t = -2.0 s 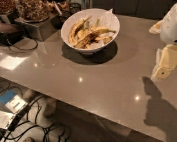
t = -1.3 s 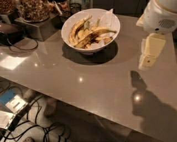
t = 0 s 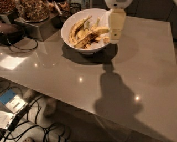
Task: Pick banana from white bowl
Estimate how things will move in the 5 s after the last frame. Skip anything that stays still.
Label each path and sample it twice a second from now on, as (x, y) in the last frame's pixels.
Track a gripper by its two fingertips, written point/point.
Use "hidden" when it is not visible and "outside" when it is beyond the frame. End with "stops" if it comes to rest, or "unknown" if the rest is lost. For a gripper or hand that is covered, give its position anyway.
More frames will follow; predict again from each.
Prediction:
robot gripper: (114, 42)/(109, 13) (111, 40)/(107, 14) (105, 35)/(101, 13) (99, 32)/(95, 14) (96, 31)/(91, 15) (93, 30)/(89, 16) (93, 30)/(88, 18) (91, 32)/(87, 20) (90, 35)/(85, 23) (91, 36)/(86, 25) (92, 37)/(86, 26)

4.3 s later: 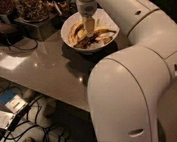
brown-spotted yellow banana: (93, 35) (93, 35) (93, 35) (93, 35) (93, 35) (92, 35) (92, 35) (92, 35) (92, 34) (93, 32) (93, 31)
robot gripper: (90, 36)/(85, 24) (91, 37)/(86, 25) (91, 39)/(86, 27) (90, 41)/(84, 29) (89, 42)/(84, 31) (89, 43)/(84, 34) (89, 43)/(85, 36) (88, 43)/(85, 36) (89, 41)/(85, 34) (89, 38)/(84, 31) (90, 38)/(84, 30)

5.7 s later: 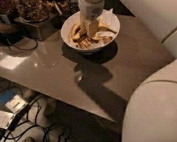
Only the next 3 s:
brown-spotted yellow banana: (93, 31) (93, 33) (93, 35) (91, 38) (89, 41) (87, 43) (84, 47)
robot gripper: (91, 37)/(84, 29) (91, 40)/(84, 31) (92, 42)/(84, 34) (90, 43)/(84, 34) (88, 44)/(85, 35) (85, 45)/(84, 37) (83, 50)/(82, 42)

